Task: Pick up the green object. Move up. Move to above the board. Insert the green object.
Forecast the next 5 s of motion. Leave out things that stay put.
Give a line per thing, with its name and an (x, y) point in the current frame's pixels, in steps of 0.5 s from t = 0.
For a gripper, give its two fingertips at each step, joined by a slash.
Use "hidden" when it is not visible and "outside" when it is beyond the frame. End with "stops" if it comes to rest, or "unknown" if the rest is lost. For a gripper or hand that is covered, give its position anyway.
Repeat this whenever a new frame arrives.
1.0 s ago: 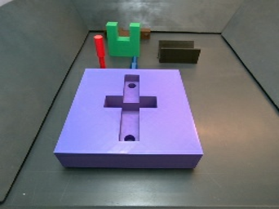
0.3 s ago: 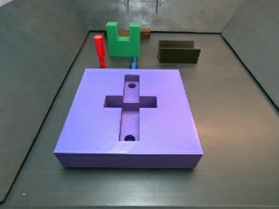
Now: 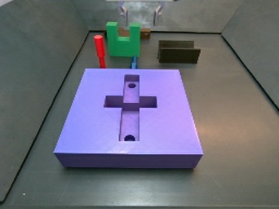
green U-shaped block: (123, 41) (123, 41) (123, 41) (123, 41) (123, 41) (127, 40) (128, 40) (127, 41) (126, 34) (126, 4) hidden
gripper: (154, 24)/(127, 24) (150, 31)/(124, 31) (148, 32)/(122, 32) (150, 34)/(124, 33) (151, 36)/(126, 35) (144, 36)/(133, 36) (145, 36)/(134, 35) (145, 37)/(133, 36) (145, 32)/(133, 31) outside outside

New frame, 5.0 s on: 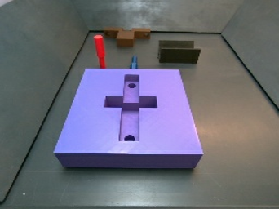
green U-shaped block: hidden hidden hidden hidden (140, 37) (136, 62) (129, 77) (133, 80) (128, 82) (128, 83) (129, 88)
gripper: outside outside outside outside (178, 28)/(152, 29) (170, 60)/(148, 60) (161, 70)/(139, 70) (164, 74)/(144, 73) (158, 74)/(138, 74) (158, 75)/(138, 76) (159, 80)/(139, 80)

